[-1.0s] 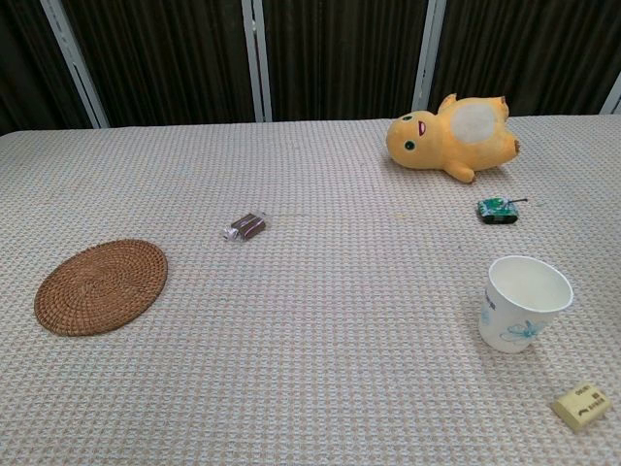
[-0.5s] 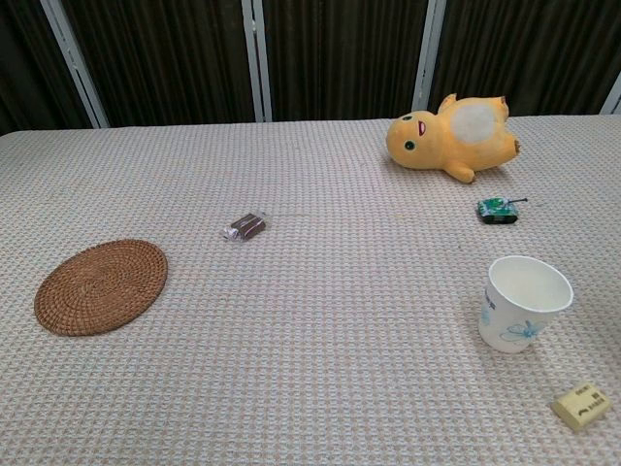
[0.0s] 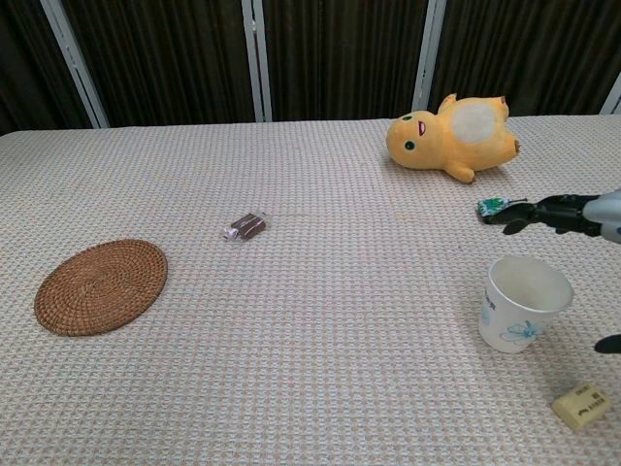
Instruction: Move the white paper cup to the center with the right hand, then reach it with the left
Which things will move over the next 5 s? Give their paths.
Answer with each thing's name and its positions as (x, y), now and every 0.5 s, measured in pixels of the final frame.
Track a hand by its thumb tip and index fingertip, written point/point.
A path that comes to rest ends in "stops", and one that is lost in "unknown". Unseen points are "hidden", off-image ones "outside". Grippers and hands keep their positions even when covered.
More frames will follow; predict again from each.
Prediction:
white paper cup with blue flower: (521, 305) (495, 284) (400, 238) (320, 255) (314, 252) (325, 257) (328, 258) (328, 258) (323, 251) (227, 197) (92, 228)
right robot hand: (595, 347)/(505, 231) (507, 302)/(457, 242) (406, 254)/(364, 197) (376, 271)/(313, 173) (469, 211)/(395, 90) outside outside outside outside outside outside
left robot hand: outside outside outside outside outside outside (188, 251)/(264, 146) (275, 273)/(342, 196) (299, 267)/(341, 215) (207, 212)/(238, 162) (69, 242)/(103, 192)

